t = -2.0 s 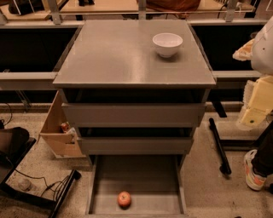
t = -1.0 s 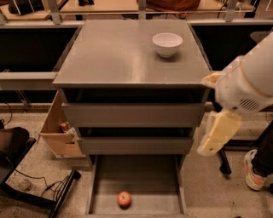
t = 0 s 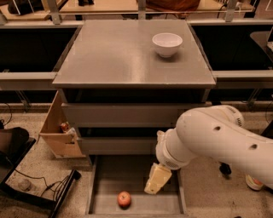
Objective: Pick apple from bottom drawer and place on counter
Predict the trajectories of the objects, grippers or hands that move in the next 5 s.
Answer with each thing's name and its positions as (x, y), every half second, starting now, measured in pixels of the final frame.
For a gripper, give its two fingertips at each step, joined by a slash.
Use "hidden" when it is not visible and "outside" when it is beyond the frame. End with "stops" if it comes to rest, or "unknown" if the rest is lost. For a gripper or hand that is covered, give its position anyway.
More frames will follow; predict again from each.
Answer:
robot gripper with yellow fingers: (149, 192)/(159, 133) (140, 184)/(154, 133) (138, 180)/(153, 129) (139, 184)/(154, 136) (145, 191)/(158, 148) (148, 197)/(159, 158) (146, 200)/(154, 163) (144, 202)/(150, 166) (136, 204)/(142, 170) (131, 209)/(136, 177) (129, 211)/(133, 181)

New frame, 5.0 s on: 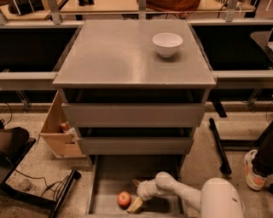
red apple: (124, 199) (124, 199) (124, 199) (124, 199) (124, 198) (127, 198) (133, 199) (136, 192) (139, 185) (150, 165) (150, 157)
robot gripper with yellow fingers: (129, 211)/(133, 181) (125, 211)/(129, 182) (122, 210)/(124, 185) (121, 208)/(123, 187) (121, 207)/(122, 189) (123, 207)/(123, 190) (131, 209)/(127, 190) (132, 204)/(131, 182) (133, 198)/(134, 175) (141, 175)/(147, 153) (141, 166)/(148, 145)

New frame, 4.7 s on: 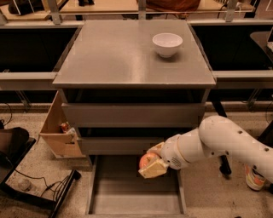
red apple: (150, 163) (150, 153) (147, 124) (140, 88) (133, 69) (126, 57) (119, 49) (113, 47) (112, 53) (110, 56) (109, 59)
robot gripper with yellow fingers: (141, 173)/(147, 152) (141, 163)/(148, 142) (135, 132)/(144, 113) (126, 94)/(136, 78) (121, 71)/(129, 60) (115, 58)/(123, 49) (108, 49)/(116, 42) (102, 46)/(110, 39) (101, 52)/(109, 45) (99, 56)/(107, 48) (97, 59)/(105, 51)

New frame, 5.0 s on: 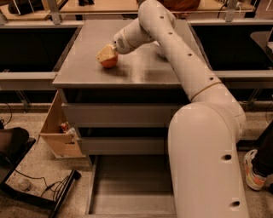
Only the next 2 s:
robot gripper with yellow fingers: (97, 59)/(105, 51) (95, 60)/(107, 49) (93, 61)/(108, 46) (96, 59)/(113, 44) (108, 52)/(124, 37)

